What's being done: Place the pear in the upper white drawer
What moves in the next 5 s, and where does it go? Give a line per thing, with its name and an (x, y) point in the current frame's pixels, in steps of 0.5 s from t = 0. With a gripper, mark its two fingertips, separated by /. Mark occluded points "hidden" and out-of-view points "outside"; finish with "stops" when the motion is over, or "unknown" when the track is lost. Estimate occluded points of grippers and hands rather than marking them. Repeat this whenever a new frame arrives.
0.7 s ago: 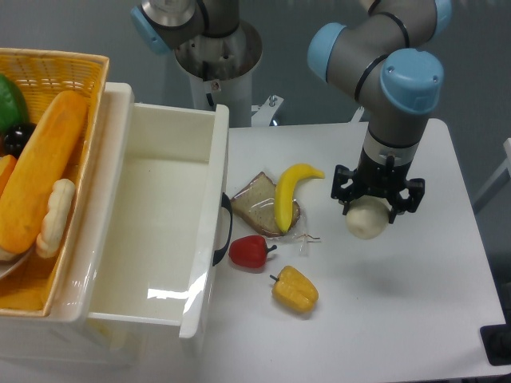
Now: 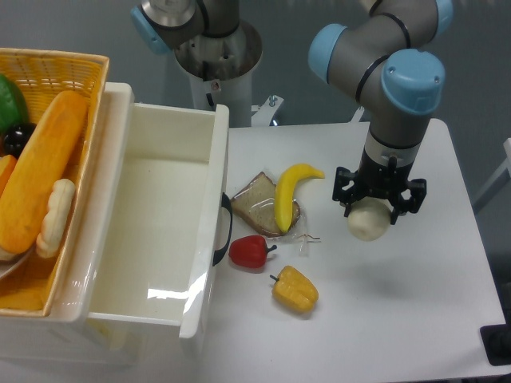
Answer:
pale white pear: (369, 219) (370, 198) (371, 177) (326, 164) (266, 169) (219, 179) (185, 187) (172, 188) (168, 191) (173, 231) (180, 229)
gripper: (382, 223)/(355, 218) (383, 211)/(355, 210) (386, 176)/(357, 181) (343, 159)/(314, 165) (282, 168)/(252, 172) (228, 179)/(196, 179) (199, 193)/(168, 192) (189, 193)/(157, 191) (193, 194)/(147, 191) (198, 192)/(143, 187) (235, 181)/(178, 179)

